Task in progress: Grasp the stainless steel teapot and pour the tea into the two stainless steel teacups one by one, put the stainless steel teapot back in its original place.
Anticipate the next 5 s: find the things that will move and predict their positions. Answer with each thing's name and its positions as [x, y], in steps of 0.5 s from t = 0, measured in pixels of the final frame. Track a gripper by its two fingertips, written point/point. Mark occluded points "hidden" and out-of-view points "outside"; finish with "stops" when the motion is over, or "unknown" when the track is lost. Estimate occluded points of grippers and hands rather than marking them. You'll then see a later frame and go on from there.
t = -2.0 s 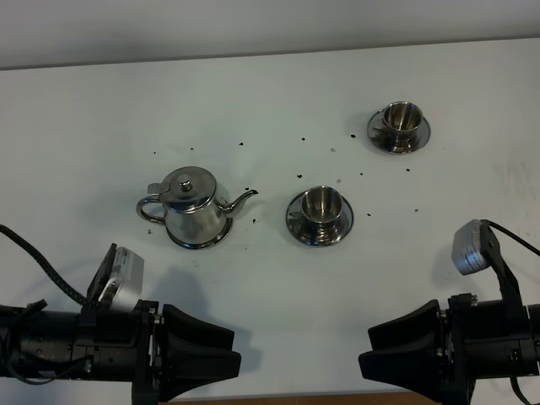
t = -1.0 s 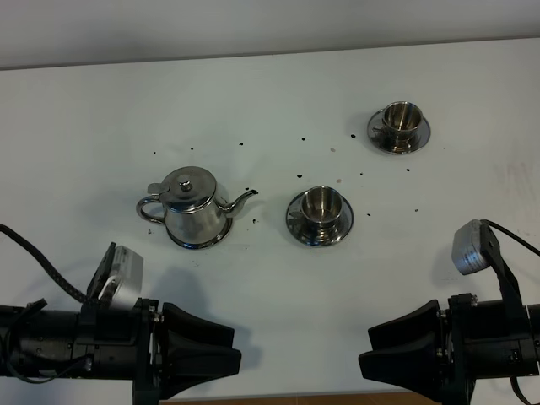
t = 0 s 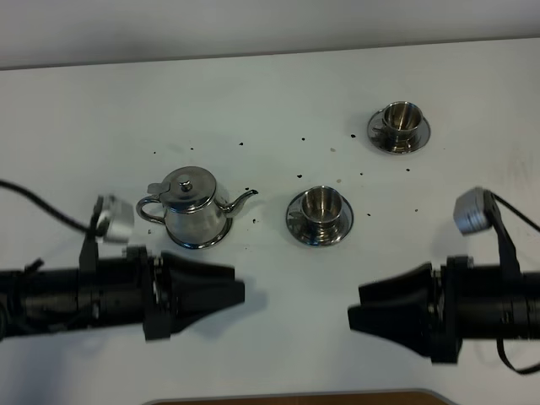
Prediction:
left gripper: [245, 292]/[235, 274] [238, 213]/[234, 206] [209, 165]/[212, 154] [208, 165]/[211, 154] [207, 167]/[211, 155] [204, 173]/[208, 161] [206, 170]/[210, 158] [214, 153]/[220, 142] [223, 137]/[231, 125] [222, 130]/[233, 119] [178, 168]/[190, 157]
right gripper: [348, 318]/[359, 294] [377, 262]/[374, 250] [489, 234]/[484, 221] outside outside outside outside outside outside outside outside

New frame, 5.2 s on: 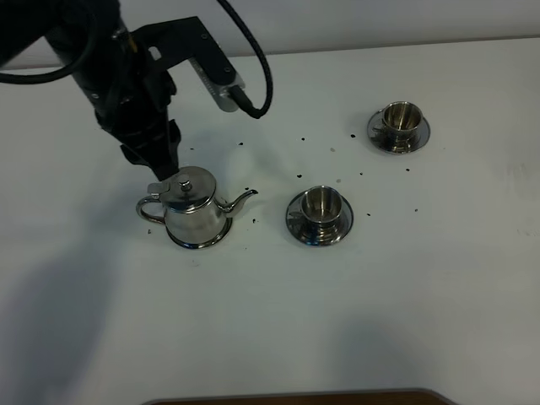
left gripper: [164, 180]/[176, 170] [96, 208]/[118, 197] [102, 218]/[126, 209] [113, 208]/[139, 195] [125, 219]/[150, 209] [127, 221]/[150, 211] [115, 216]/[135, 209] [125, 209]/[141, 202] [143, 205]/[156, 196] [141, 210]/[154, 200] [141, 216]/[153, 205]

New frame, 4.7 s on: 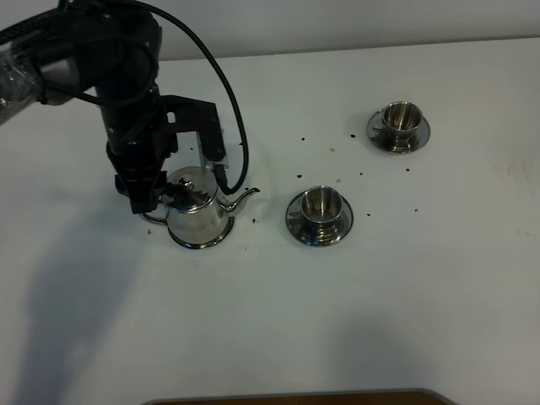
stainless steel teapot: [195, 206] [195, 206] [195, 206] [196, 206] [199, 206] [202, 205] [203, 203] [203, 192] [206, 177] [218, 162] [256, 131]
left gripper: [139, 213]/[153, 202] [142, 217]/[154, 206] [148, 222]/[158, 208] [151, 224]/[158, 212] [153, 223]/[157, 214] [154, 222]/[156, 215] [155, 219]/[157, 213] [157, 208]/[158, 202] [162, 196]/[162, 189] [177, 185]/[177, 179] [218, 156]/[218, 149]

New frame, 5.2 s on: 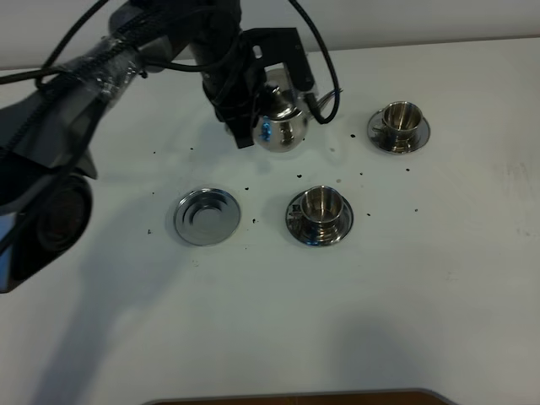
stainless steel teapot: [278, 112] [293, 105] [301, 95] [319, 93] [323, 85] [327, 81] [333, 76] [338, 74] [343, 72] [346, 70] [349, 65]
left gripper: [241, 138]/[241, 131] [254, 130]/[254, 123] [260, 114]/[260, 107] [282, 105]/[283, 99] [286, 91]/[287, 84] [291, 81]/[292, 74] [297, 71]/[298, 64] [302, 65]/[303, 58] [307, 59]/[309, 53] [313, 54]/[315, 48] [318, 47]/[321, 42]

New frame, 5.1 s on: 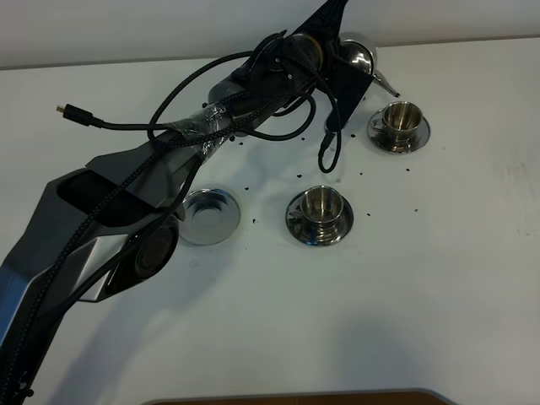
stainless steel teapot: [349, 64] [351, 63] [353, 63] [356, 60] [359, 59] [362, 62] [362, 65] [356, 63] [354, 64] [358, 62] [363, 59]
left gripper: [319, 46]/[321, 40] [321, 45]/[324, 39] [324, 43]/[326, 37] [327, 40]/[330, 35] [331, 39]/[334, 33] [335, 40]/[339, 34] [337, 42]/[340, 37] [332, 40]/[335, 35] [331, 40]/[335, 35] [335, 38]/[339, 32] [340, 35]/[343, 29]

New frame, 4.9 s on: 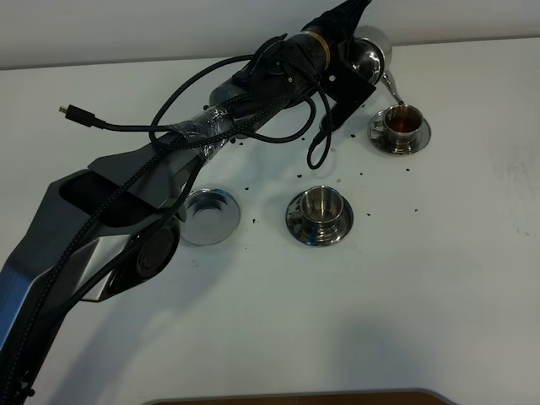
stainless steel teapot: [363, 59] [364, 58] [367, 57] [362, 64] [358, 71] [349, 83] [337, 97] [325, 111] [283, 126] [233, 142] [184, 157]
left gripper: [339, 35]/[343, 30] [342, 35]/[345, 29] [345, 33]/[348, 27] [336, 43]/[339, 37] [327, 53]/[329, 47] [316, 75]/[318, 69] [304, 104]/[304, 97] [293, 133]/[291, 126] [248, 151]/[246, 145] [194, 168]/[193, 161] [141, 184]/[139, 177]

